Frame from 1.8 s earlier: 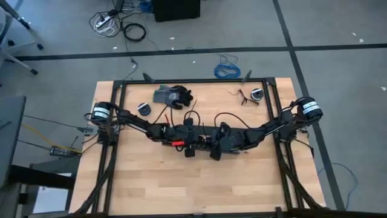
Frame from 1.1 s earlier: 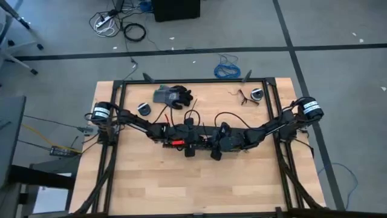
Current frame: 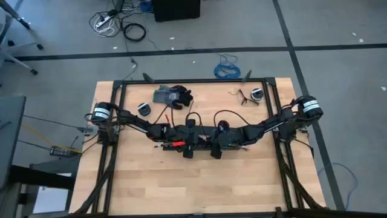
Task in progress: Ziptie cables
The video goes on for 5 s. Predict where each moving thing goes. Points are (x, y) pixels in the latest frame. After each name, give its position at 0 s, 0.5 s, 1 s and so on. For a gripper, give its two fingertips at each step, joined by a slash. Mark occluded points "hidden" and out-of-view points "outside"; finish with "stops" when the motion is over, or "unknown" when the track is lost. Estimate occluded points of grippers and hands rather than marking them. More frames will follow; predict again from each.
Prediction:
right gripper: (205, 144)/(207, 137) (206, 144)/(208, 136) (207, 144)/(209, 136) (209, 142)/(211, 134) (212, 140)/(213, 133) (212, 138)/(213, 133) (213, 137)/(215, 133) (212, 139)/(214, 134) stops

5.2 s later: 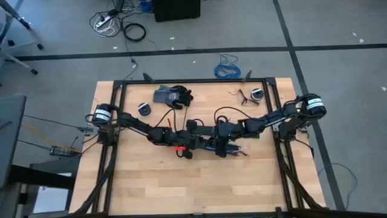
right gripper: (214, 142)/(214, 136) (215, 142)/(214, 136) (216, 141)/(214, 136) (216, 140)/(214, 135) (214, 138)/(213, 133) (212, 139)/(211, 134) (209, 142)/(208, 137) (205, 142)/(205, 137) stops

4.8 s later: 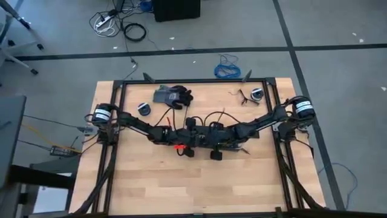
left gripper: (201, 144)/(201, 136) (201, 141)/(200, 132) (200, 138)/(199, 128) (200, 136)/(197, 128) (199, 137)/(197, 130) (199, 137)/(197, 131) (198, 137)/(197, 132) stops

